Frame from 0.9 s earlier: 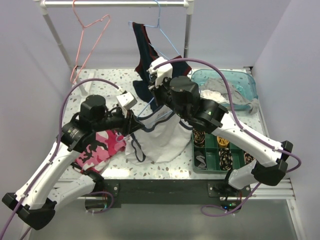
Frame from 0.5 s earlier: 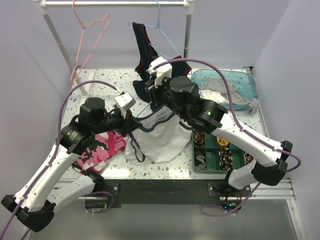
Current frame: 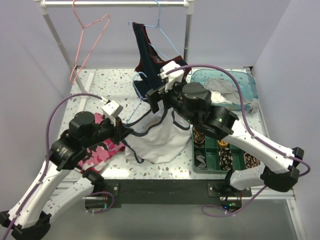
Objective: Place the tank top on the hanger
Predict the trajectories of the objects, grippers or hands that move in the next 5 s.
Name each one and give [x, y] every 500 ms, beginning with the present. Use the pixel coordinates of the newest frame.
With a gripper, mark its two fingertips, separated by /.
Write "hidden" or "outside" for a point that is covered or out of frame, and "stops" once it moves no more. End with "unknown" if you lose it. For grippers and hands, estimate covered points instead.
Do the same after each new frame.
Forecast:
white tank top with navy trim: [158, 134] [143, 123] [138, 112] [135, 105] [137, 95] stops
light blue wire hanger: [138, 110] [119, 98] [111, 71] [107, 57] [113, 42] [116, 36] [120, 37] [121, 39] stops
robot's left gripper: [133, 129]/[133, 129] [114, 119]/[115, 119] [106, 90]/[107, 90] [102, 80]/[103, 80] [111, 59]/[111, 59] [114, 53]/[115, 53] [117, 55]/[117, 55] [119, 59]/[120, 59] [108, 50]/[120, 51] [138, 68]/[153, 76] [137, 136]/[152, 143]
robot's right gripper: [147, 94]/[166, 81] [157, 88]/[179, 75] [159, 84]/[181, 72] [162, 83]/[185, 71] [172, 97]/[193, 87] [169, 104]/[189, 95] [168, 106]/[188, 97] [168, 107]/[187, 99] [168, 107]/[187, 99] [170, 112]/[189, 104] [179, 118]/[198, 112]

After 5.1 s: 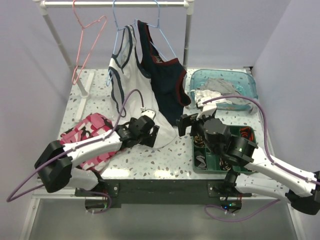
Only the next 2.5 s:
white tank top with navy trim: [138, 92] [135, 87] [132, 81] [129, 71] stops
robot's left gripper: [137, 135]/[152, 140] [141, 135]/[143, 135] [133, 110]/[133, 110] [133, 78]/[133, 78] [133, 98]/[141, 98] [138, 103]/[156, 105]
robot's right gripper: [177, 120]/[196, 114] [175, 121]/[194, 115] [173, 122]/[192, 115] [172, 119]/[191, 112] stops

